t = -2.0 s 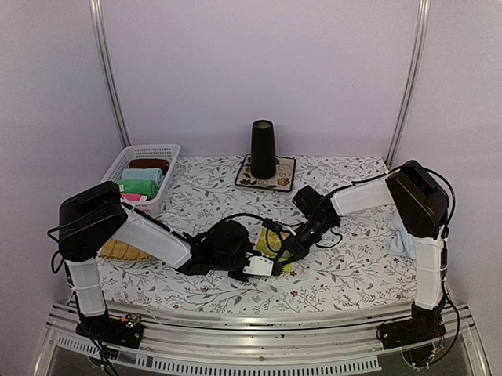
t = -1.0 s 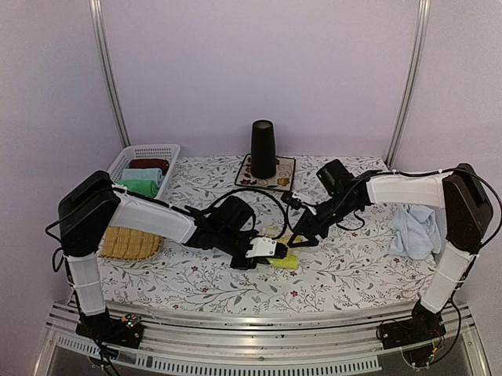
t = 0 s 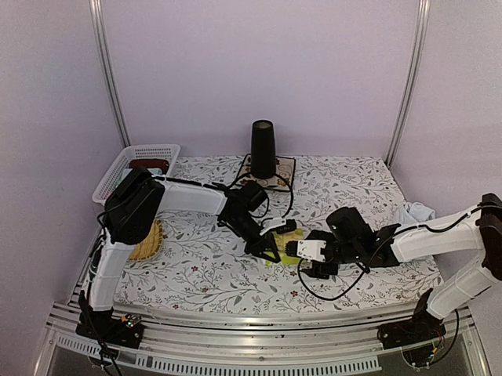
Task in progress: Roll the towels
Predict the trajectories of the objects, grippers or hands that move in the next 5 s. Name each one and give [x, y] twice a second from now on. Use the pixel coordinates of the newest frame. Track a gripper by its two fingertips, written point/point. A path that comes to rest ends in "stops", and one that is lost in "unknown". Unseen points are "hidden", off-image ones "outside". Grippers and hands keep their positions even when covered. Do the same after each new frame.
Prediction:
robot's left gripper: [277, 259]/[277, 260] [276, 259]/[276, 261] [276, 258]/[276, 261] [272, 254]/[273, 264] [238, 238]/[241, 259] [242, 250]/[242, 274] [252, 254]/[251, 275] [268, 253]/[266, 270] [266, 261]/[266, 263] stops
robot's right gripper: [301, 270]/[303, 244] [288, 267]/[289, 247] [285, 265]/[285, 252] [285, 262]/[285, 259] [282, 262]/[282, 258] [278, 266]/[278, 263] [273, 266]/[274, 264] [273, 265]/[274, 264] [273, 266]/[274, 264] [277, 263]/[281, 251] [301, 252]/[308, 232]

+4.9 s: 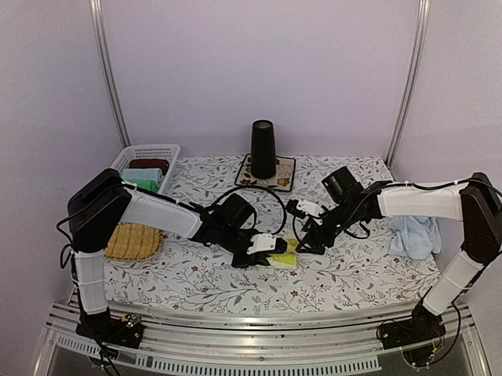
robot's left gripper: [268, 261]/[267, 263] [274, 258]/[274, 260] [274, 257]/[274, 259] [272, 258]/[272, 259] [261, 252]/[263, 262] [232, 245]/[234, 263] [251, 250]/[250, 273] [259, 254]/[257, 274] [262, 265]/[261, 269] [267, 272]/[267, 275] [273, 268]/[272, 271]
robot's right gripper: [297, 250]/[304, 231] [302, 262]/[307, 236] [288, 272]/[290, 250] [285, 260]/[286, 252] [282, 262]/[282, 258] [279, 264]/[280, 261] [274, 267]/[275, 264] [275, 270]/[276, 268] [276, 273]/[278, 267] [290, 257]/[294, 238] [310, 265]/[315, 242]

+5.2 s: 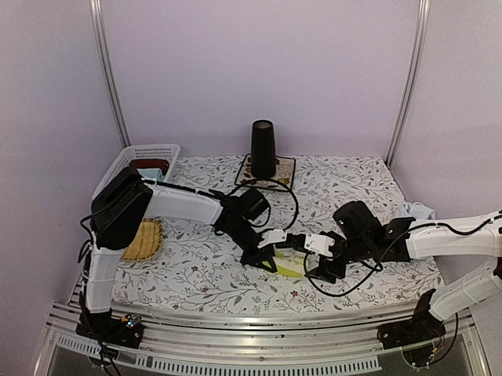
yellow-green towel: [283, 263] [284, 264] [284, 264] [284, 263] [282, 262] [280, 260] [278, 257] [280, 259] [282, 261] [284, 261] [264, 240]
robot's left gripper: [274, 267]/[274, 270] [275, 267]/[275, 271] [274, 266]/[274, 270] [274, 266]/[274, 270] [270, 263]/[270, 273] [236, 240]/[240, 265] [238, 239]/[239, 270] [264, 242]/[261, 270] [270, 245]/[268, 267] [273, 254]/[272, 263] [275, 247]/[274, 254]
robot's right gripper: [306, 275]/[309, 251] [293, 278]/[296, 256] [289, 278]/[291, 255] [287, 274]/[288, 259] [286, 270]/[287, 264] [283, 267]/[284, 262] [280, 261]/[281, 257] [277, 262]/[278, 258] [277, 263]/[279, 260] [279, 265]/[281, 261] [293, 249]/[303, 237]

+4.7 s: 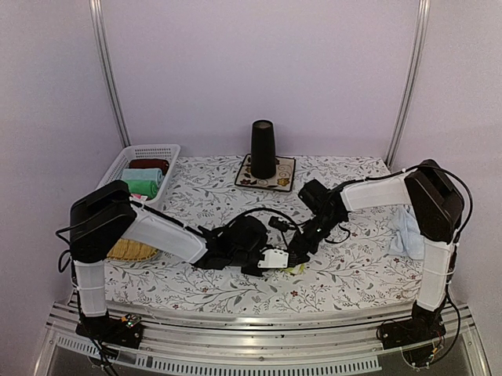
yellow-green towel: [285, 262] [246, 220] [206, 178] [172, 144] [157, 155] [146, 152] [148, 152] [149, 150] [152, 153] [154, 157] [150, 157]
robot's left gripper: [274, 255]/[273, 262] [254, 245]/[253, 252] [203, 189]/[204, 194] [156, 138]/[158, 142] [147, 143]/[148, 147] [134, 145]/[136, 149] [136, 148]/[138, 152] [138, 144]/[140, 147] [143, 150]/[145, 154] [145, 158]/[146, 162] [141, 160]/[142, 163]
robot's right gripper: [283, 265]/[288, 255] [310, 216]/[326, 202] [320, 225]/[337, 209] [323, 222]/[341, 206] [323, 225]/[341, 209] [322, 227]/[340, 212] [322, 227]/[340, 212] [320, 226]/[338, 211] [319, 225]/[337, 211] [317, 221]/[335, 207] [316, 218]/[333, 204]

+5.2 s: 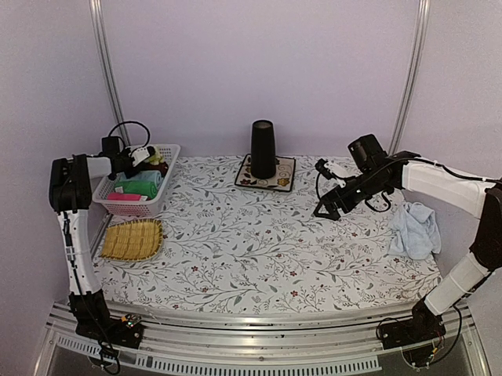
robot's left gripper: [140, 159]/[142, 163] [138, 164]/[139, 167] [134, 158]/[138, 175] [134, 155]/[138, 173] [133, 151]/[136, 166] [139, 151]/[142, 162] [133, 139]/[139, 155] [131, 136]/[140, 156] [132, 125]/[145, 145] [136, 131]/[158, 142] [144, 154]/[172, 160]
robot's right gripper: [315, 214]/[332, 200] [313, 214]/[330, 200] [311, 212]/[328, 198] [308, 213]/[325, 199] [305, 212]/[322, 197] [305, 212]/[322, 198] [304, 213]/[321, 198] [303, 213]/[320, 199] [304, 211]/[322, 197] [324, 183]/[349, 180] [371, 184]/[398, 192]

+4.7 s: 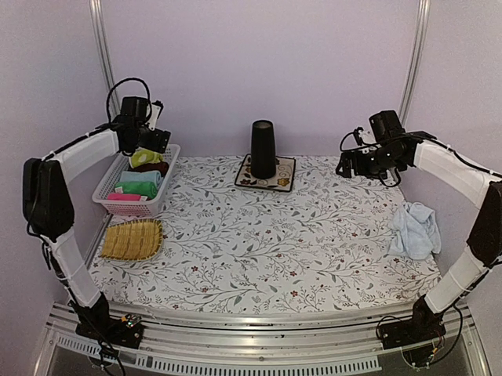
large light blue towel: [414, 232] [414, 232] [414, 232] [414, 232] [413, 232] [381, 219] [260, 192] [260, 222] [268, 230] [269, 235] [270, 235]
robot's left gripper: [140, 133]/[164, 141] [154, 179]/[181, 186] [163, 184]/[190, 190] [171, 187]/[198, 193] [175, 186]/[201, 191] [182, 181]/[206, 185] [182, 154]/[206, 159] [191, 164]/[211, 171] [190, 198]/[212, 203] [179, 207]/[201, 214] [165, 222]/[188, 230]
robot's right gripper: [338, 171]/[364, 173] [375, 196]/[402, 204] [389, 226]/[413, 237] [394, 232]/[413, 242] [404, 239]/[404, 239] [353, 175]/[354, 175] [305, 101]/[305, 102] [360, 183]/[360, 183] [378, 198]/[380, 198] [337, 193]/[352, 194] [285, 235]/[298, 231]

